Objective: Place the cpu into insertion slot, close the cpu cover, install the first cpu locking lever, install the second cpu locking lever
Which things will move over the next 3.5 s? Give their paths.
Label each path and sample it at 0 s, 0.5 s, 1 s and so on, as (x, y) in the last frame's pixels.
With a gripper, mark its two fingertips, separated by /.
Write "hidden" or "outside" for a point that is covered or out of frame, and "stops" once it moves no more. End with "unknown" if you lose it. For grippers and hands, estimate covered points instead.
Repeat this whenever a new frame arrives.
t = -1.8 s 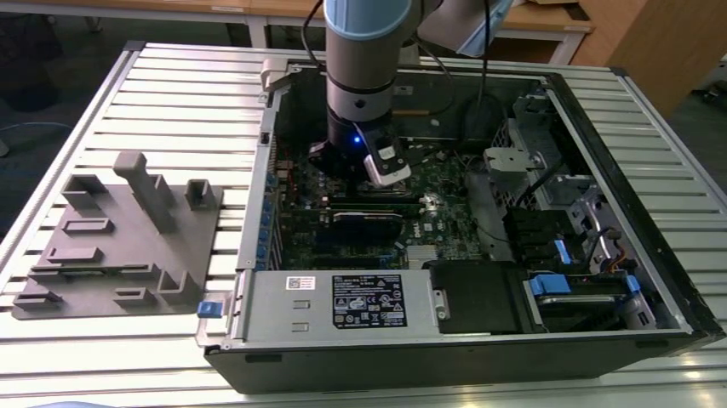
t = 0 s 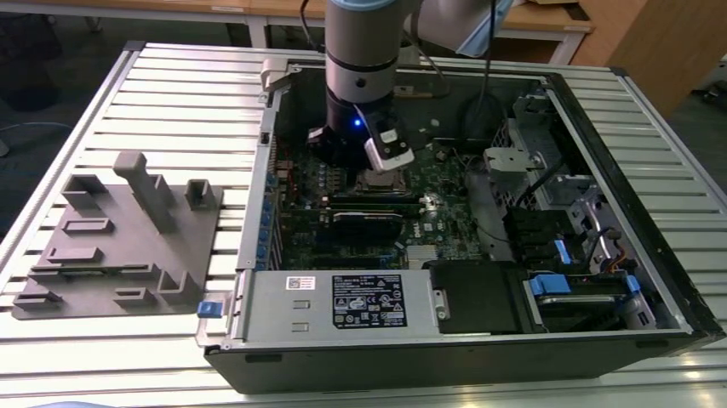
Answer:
gripper: (352, 181)/(352, 181) (353, 179)/(352, 179) (354, 179)/(354, 179) (361, 178)/(361, 178) (368, 176)/(368, 176) (376, 175)/(375, 175) (378, 173)/(378, 173) (379, 169)/(379, 169)

